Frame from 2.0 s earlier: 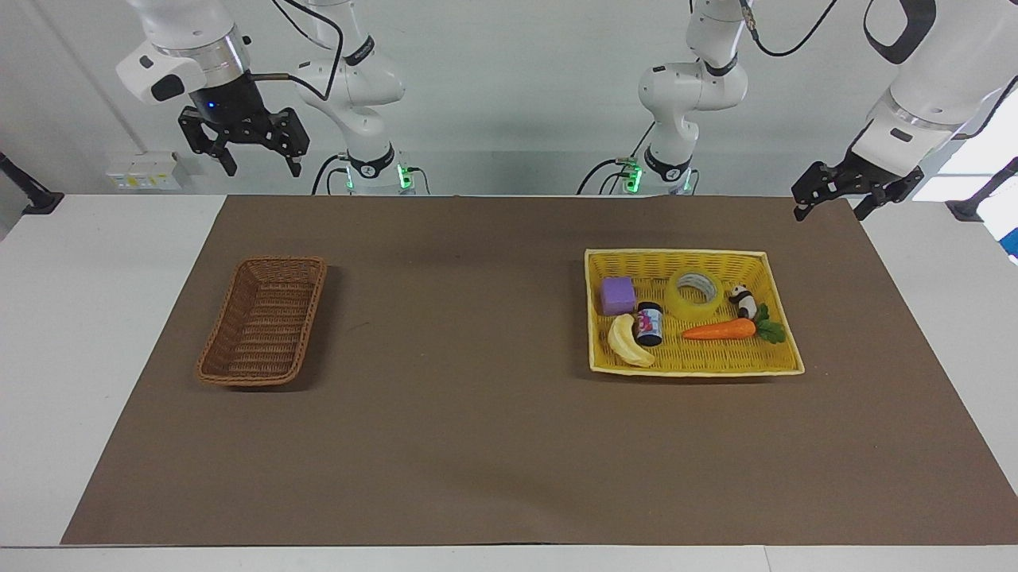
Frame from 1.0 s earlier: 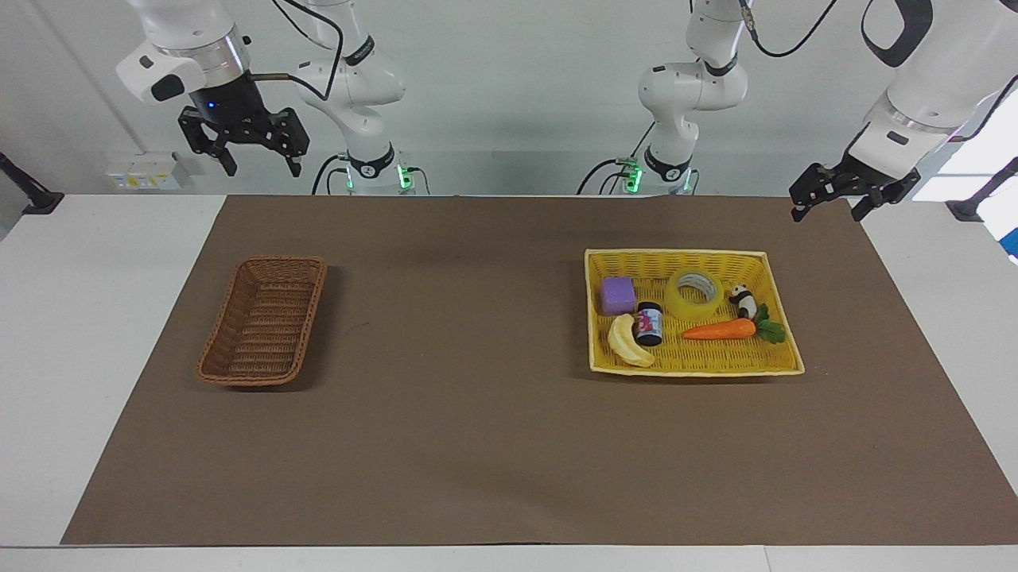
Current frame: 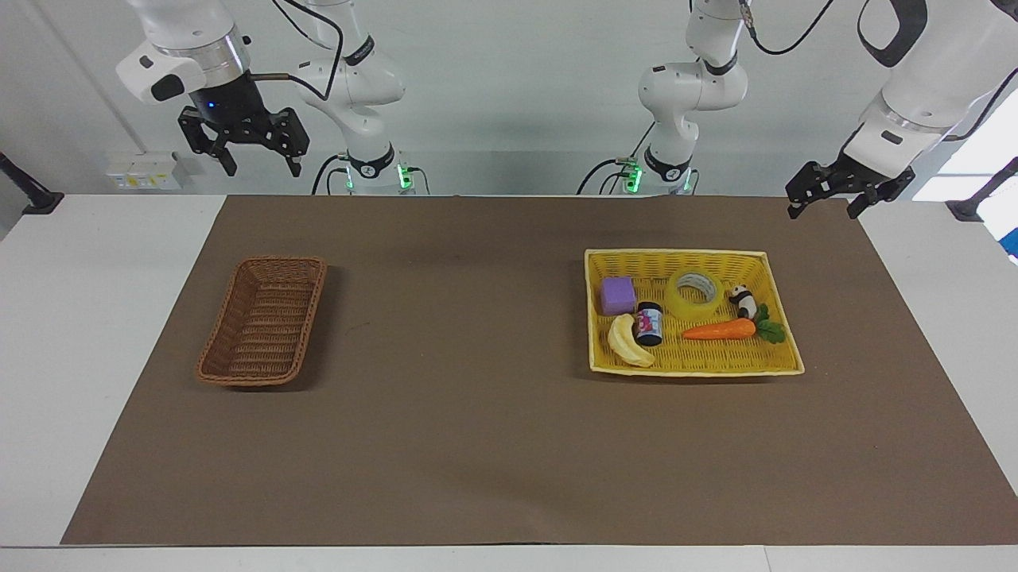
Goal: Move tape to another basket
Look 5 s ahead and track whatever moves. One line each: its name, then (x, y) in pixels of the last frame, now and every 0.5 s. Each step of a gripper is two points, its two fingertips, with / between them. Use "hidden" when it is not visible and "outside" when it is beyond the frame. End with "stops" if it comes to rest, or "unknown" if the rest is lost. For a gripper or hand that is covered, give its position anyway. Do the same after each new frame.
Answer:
yellow tape roll: (694, 294) (694, 294) (694, 294) (694, 294) (694, 294) (693, 295) (692, 291) (711, 281) (725, 278) (691, 275) (623, 264)
robot's left gripper: (795, 214)/(850, 214) (796, 223)/(850, 222) (772, 239)/(824, 243) (740, 254)/(787, 270) (720, 270)/(762, 286) (706, 291)/(730, 298) (705, 299)/(715, 301) (724, 288)/(734, 290) (742, 284)/(753, 286) (723, 287)/(733, 287) (637, 268)/(646, 268)

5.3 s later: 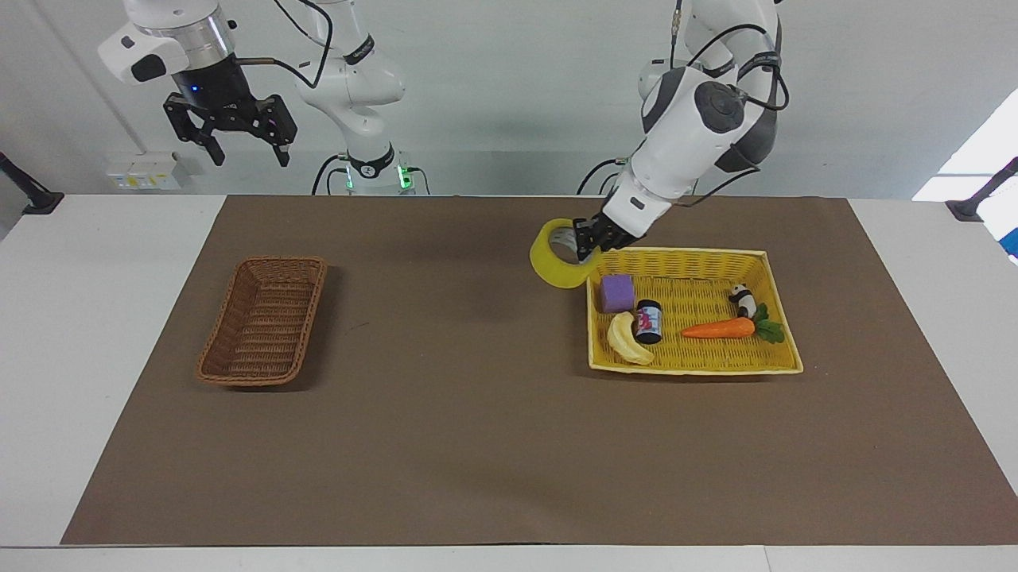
yellow tape roll: (565, 253) (494, 228) (478, 226) (470, 222) (463, 220) (455, 219) (395, 237) (319, 260) (284, 292) (271, 312) (271, 316)
robot's left gripper: (582, 258)/(592, 258) (509, 235)/(519, 236) (492, 232)/(502, 234) (485, 228)/(495, 230) (477, 226)/(487, 228) (469, 226)/(479, 228) (459, 217)/(488, 223) (525, 241)/(559, 239) (642, 272)/(680, 267) (750, 259)/(800, 263) (774, 222)/(831, 225)
robot's right gripper: (223, 161)/(283, 162) (233, 168)/(295, 162) (339, 233)/(391, 215) (397, 248)/(441, 225) (418, 247)/(460, 220) (432, 237)/(455, 220) (413, 242)/(414, 242) (312, 269)/(312, 269) (266, 308)/(266, 308) (265, 321)/(265, 321) (261, 323)/(276, 317)

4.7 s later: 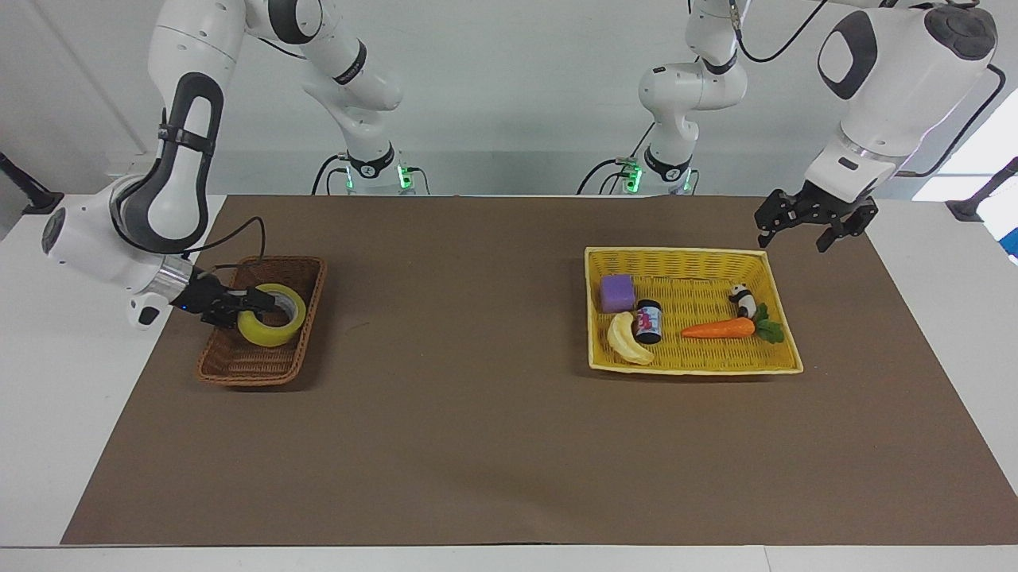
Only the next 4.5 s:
yellow tape roll: (272, 315) (270, 316) (270, 321) (257, 344) stops
robot's left gripper: (764, 244)/(819, 248) (777, 220)/(835, 223) stops
robot's right gripper: (266, 321)/(267, 321) (254, 324)/(278, 314) (240, 331)/(272, 316) (222, 336)/(269, 319) (223, 288)/(278, 280) (213, 191)/(270, 195) (216, 164)/(273, 170) stops

